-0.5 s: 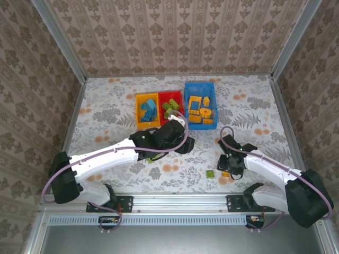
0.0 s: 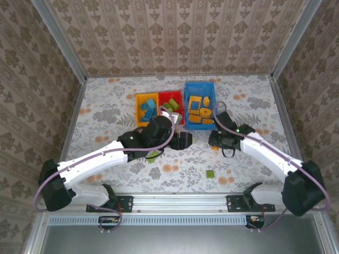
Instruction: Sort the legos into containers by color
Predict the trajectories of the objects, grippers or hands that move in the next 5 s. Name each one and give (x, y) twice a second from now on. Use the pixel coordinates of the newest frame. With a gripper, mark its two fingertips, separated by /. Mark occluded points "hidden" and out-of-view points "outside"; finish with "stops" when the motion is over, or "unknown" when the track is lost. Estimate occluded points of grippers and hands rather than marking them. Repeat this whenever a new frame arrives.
small orange lego brick: (215, 147) hidden hidden (201, 120) stops
long green lego brick: (153, 157) (153, 157) (153, 157) (153, 157) (152, 157) hidden hidden (177, 114) stops
robot's left gripper: (179, 135)/(191, 138) (170, 121)/(182, 121) (156, 132)/(170, 132) (143, 153)/(157, 158) (148, 156)/(156, 160) (153, 144)/(159, 146) (169, 104)/(174, 104) (170, 107)/(181, 107) (164, 107)/(176, 107) (160, 143)/(172, 145) (155, 162)/(165, 163)
robot's right gripper: (212, 141)/(218, 142) (197, 110)/(203, 110) (194, 109)/(206, 110) (184, 138)/(196, 136) (190, 156)/(200, 154) (191, 154)/(201, 152) (195, 145)/(206, 146) (197, 145)/(208, 146) (207, 159)/(221, 160) (204, 172)/(217, 171) (206, 173)/(213, 172)

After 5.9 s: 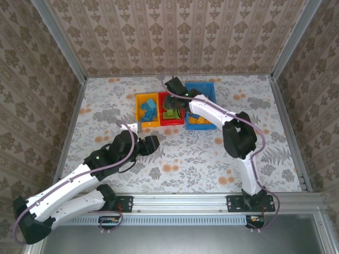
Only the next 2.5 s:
robot's left gripper: (146, 141)/(157, 139) (146, 140)/(157, 138) (108, 136)/(127, 129) (91, 138)/(110, 133) (97, 126)/(116, 124) (99, 122)/(117, 120)
robot's right gripper: (168, 103)/(173, 103) (163, 100)/(174, 99) (203, 108)/(224, 107) (228, 127)/(248, 128) (228, 123)/(247, 123) (230, 115)/(249, 117)

